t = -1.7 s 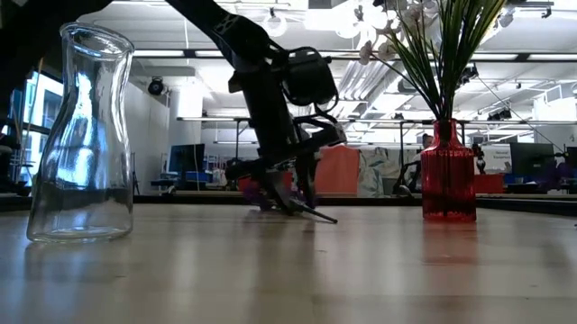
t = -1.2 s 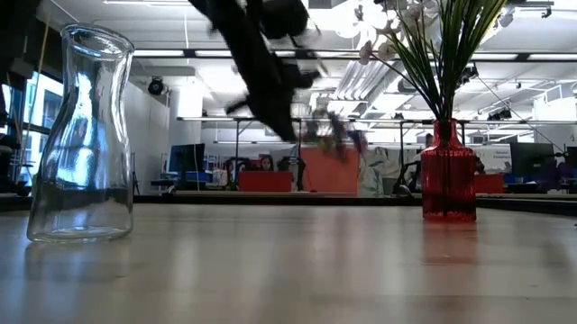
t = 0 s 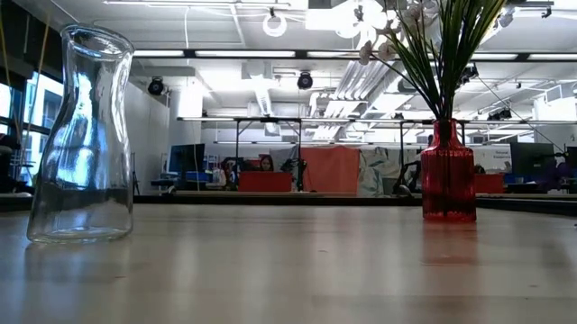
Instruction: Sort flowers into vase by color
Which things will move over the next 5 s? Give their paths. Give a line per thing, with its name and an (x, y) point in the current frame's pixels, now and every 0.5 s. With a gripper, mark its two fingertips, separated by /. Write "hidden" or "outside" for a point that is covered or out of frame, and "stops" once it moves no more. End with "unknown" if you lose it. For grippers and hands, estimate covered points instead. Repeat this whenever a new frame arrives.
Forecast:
purple flower bunch: hidden hidden hidden (83, 18) (72, 22) (72, 81) stops
clear glass vase: (87, 140) (87, 140) (87, 140) (83, 139) (67, 137) stops

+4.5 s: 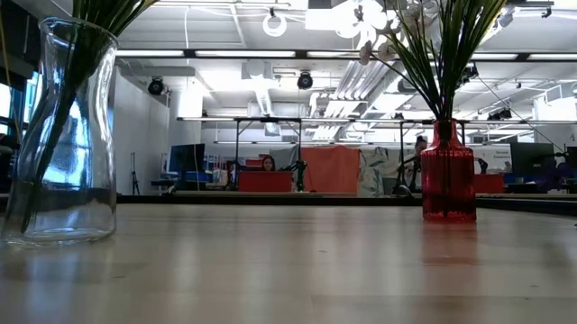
purple flower bunch: (559, 182) (558, 182) (550, 188) (524, 206) (465, 63) hidden hidden hidden hidden (77, 22) (78, 45)
clear glass vase: (68, 138) (68, 138) (68, 138) (68, 138) (68, 138) (68, 138) (68, 138) (67, 138) (61, 138) stops

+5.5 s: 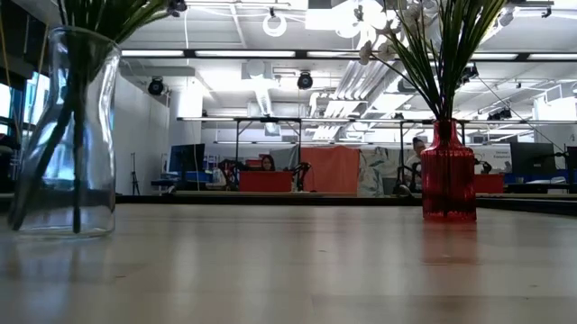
red glass vase: (448, 175) (448, 175) (448, 175) (448, 175) (448, 175) (448, 175) (448, 175) (448, 175) (448, 175) (445, 175) (430, 175)
white flower bunch: (440, 63) (440, 63) (440, 63) (440, 63) (440, 63) (440, 63) (440, 63) (440, 63) (440, 63) (437, 64) (424, 68)
robot's left gripper: outside outside outside outside (175, 15)/(175, 15) (166, 37)/(166, 37) stops
robot's right gripper: outside outside outside outside outside outside outside outside (479, 122)/(479, 122) (435, 136)/(435, 136) (412, 131)/(412, 131)

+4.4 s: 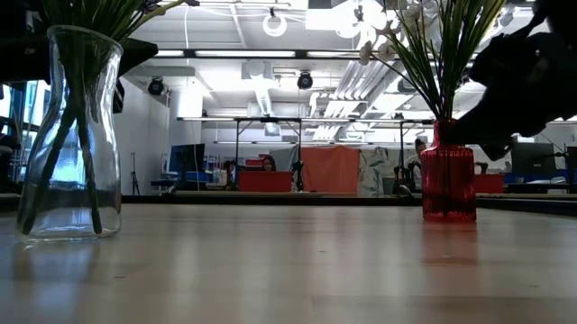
red glass vase: (448, 175) (433, 175) (426, 176) stops
white flower bunch: (440, 63) (426, 67) (421, 70) stops
robot's left gripper: (166, 40)/(166, 40) (166, 40)/(166, 40) (166, 40)/(166, 40) (166, 40)/(166, 40) (166, 40)/(166, 40) (166, 41)/(166, 41) (157, 42)/(157, 42) (155, 65)/(155, 65) (155, 65)/(155, 65) (136, 52)/(136, 52) (135, 51)/(135, 51)
robot's right gripper: (441, 135)/(441, 135) (416, 133)/(416, 133) (422, 67)/(422, 67) (457, 46)/(457, 46) (460, 45)/(460, 45) (468, 92)/(468, 92) (482, 41)/(482, 41) (490, 44)/(490, 44) stops

